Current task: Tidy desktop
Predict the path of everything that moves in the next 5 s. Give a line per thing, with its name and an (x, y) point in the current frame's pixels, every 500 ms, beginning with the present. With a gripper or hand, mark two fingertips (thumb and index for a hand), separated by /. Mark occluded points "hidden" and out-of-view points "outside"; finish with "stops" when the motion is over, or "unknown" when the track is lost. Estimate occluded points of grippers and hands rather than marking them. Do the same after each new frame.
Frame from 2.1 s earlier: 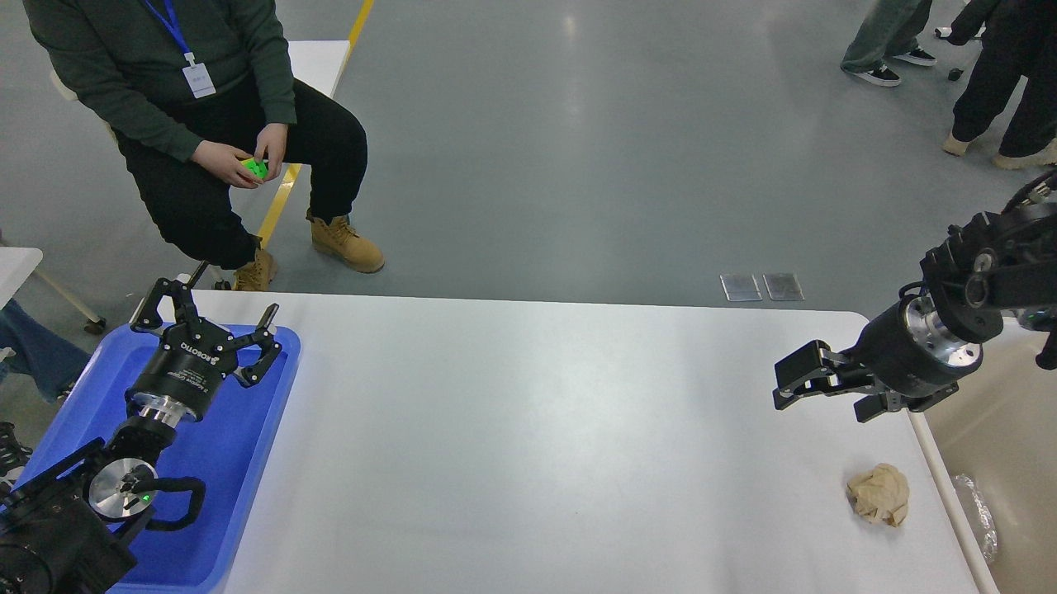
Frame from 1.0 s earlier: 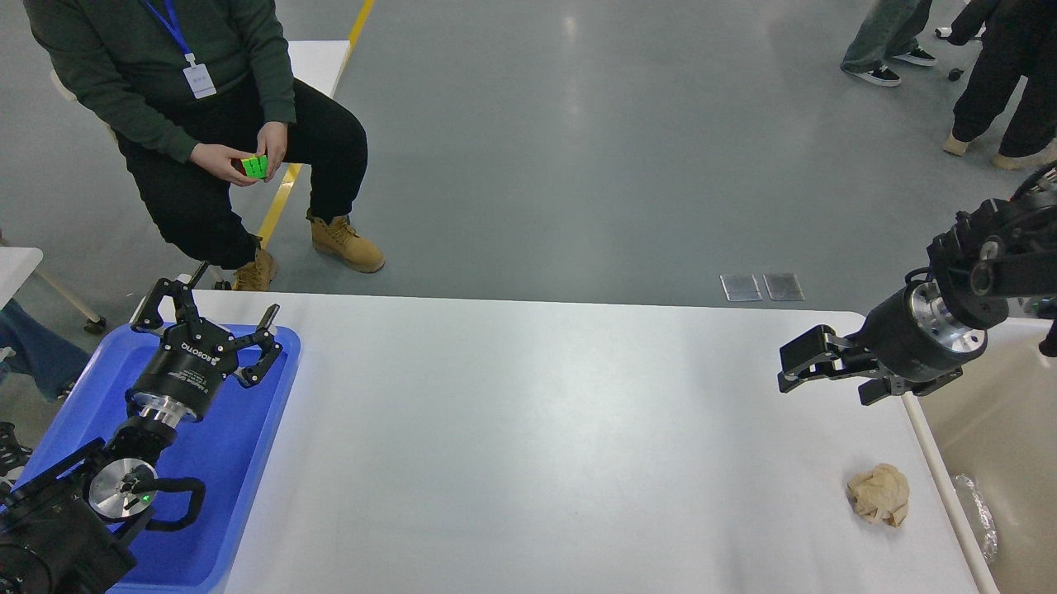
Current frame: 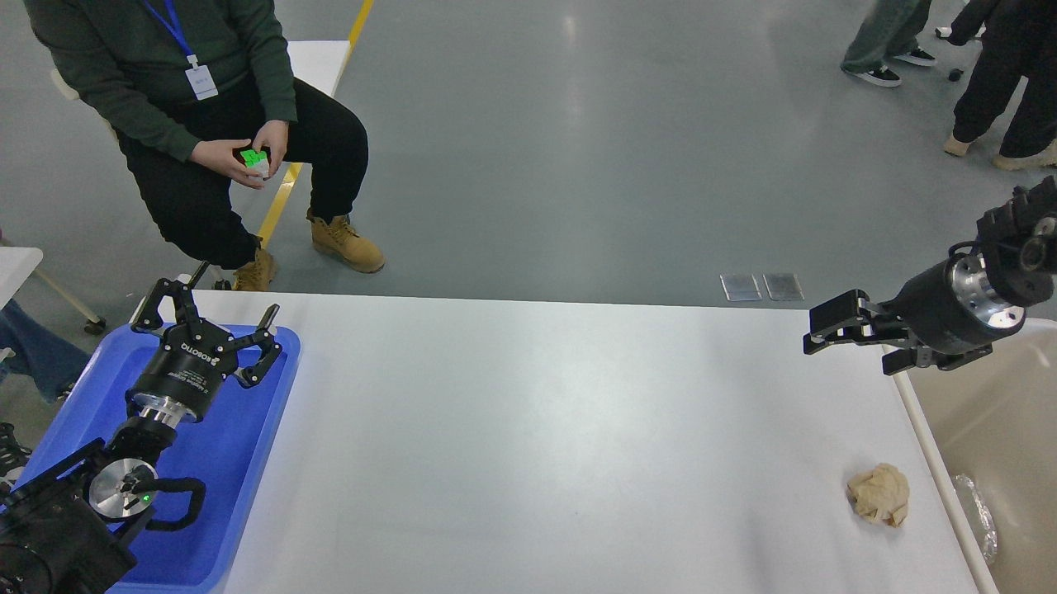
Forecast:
crumpled brown paper ball: (879, 495) (879, 495) (879, 495) (879, 495) (879, 495) (879, 495) (879, 496) (880, 500) (888, 498) (888, 457) (904, 379)
hand on the right: (256, 147)/(268, 175) (258, 155)/(274, 180) (253, 146)/(268, 173) (253, 145)/(268, 170) (256, 147)/(270, 172) (259, 149)/(272, 173) (256, 146)/(268, 175) (258, 148)/(271, 175) (261, 151)/(271, 171) (264, 147)/(269, 162) (259, 135)/(266, 151)
robot's right gripper: (804, 338)/(874, 358) (884, 360)/(960, 382) (878, 417)/(954, 424) (839, 454)/(908, 459) (844, 472)/(912, 478) (848, 481)/(915, 486) (841, 486)/(902, 492) (864, 492)/(864, 492) (870, 492)/(870, 492) (862, 437)/(862, 437) (871, 356)/(871, 356)

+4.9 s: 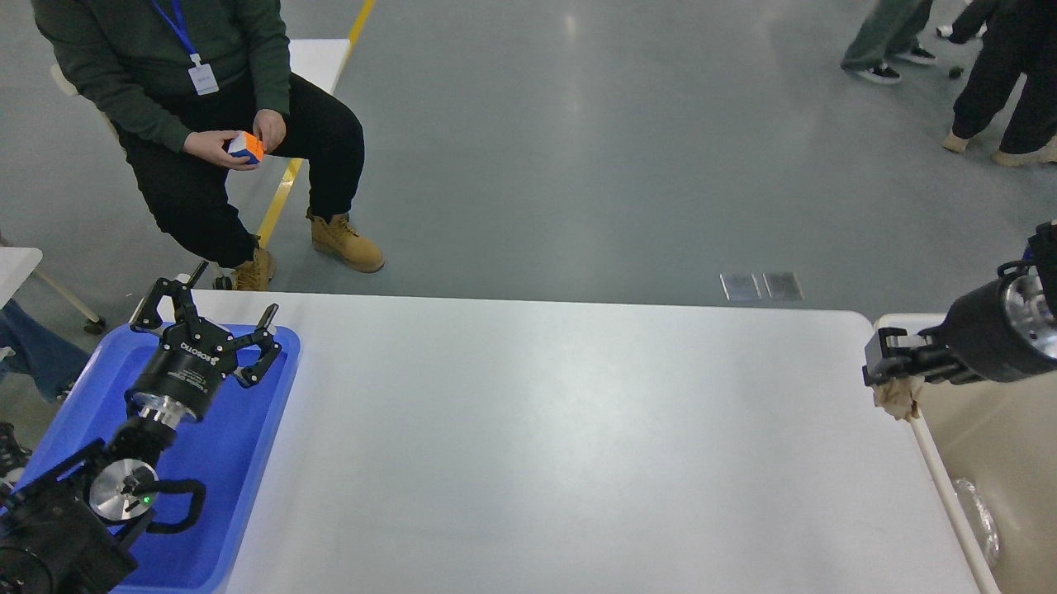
crumpled brown paper ball: (898, 388) (921, 348) (966, 313) hidden hidden hidden (1047, 457) (1016, 467) hidden hidden hidden
colorful puzzle cube: (244, 148) (251, 146) (253, 142) (268, 155) (284, 170) (356, 143) (496, 71) hidden (915, 97) hidden hidden
hand on the left: (240, 134)/(253, 162) (250, 132)/(256, 159) (256, 129)/(258, 155) (261, 145)/(265, 169) (266, 162)/(273, 183) (273, 163)/(273, 178) (260, 130)/(246, 147) (742, 52)/(748, 76) (755, 165)/(740, 190) outside outside
hand on the right: (258, 135)/(264, 152) (263, 133)/(270, 148) (266, 131)/(274, 144) (273, 142)/(284, 154) (280, 155)/(295, 164) (348, 125)/(366, 138) (494, 54)/(508, 61) outside (892, 84)/(915, 84) outside outside
robot's right gripper: (865, 373)/(865, 373) (885, 316)/(885, 316) (923, 302)/(923, 302) (1046, 322)/(1046, 322) outside outside (1020, 426)/outside (1009, 411)/outside (987, 316)/(1031, 367) (955, 217)/(959, 274) (964, 171)/(923, 229)

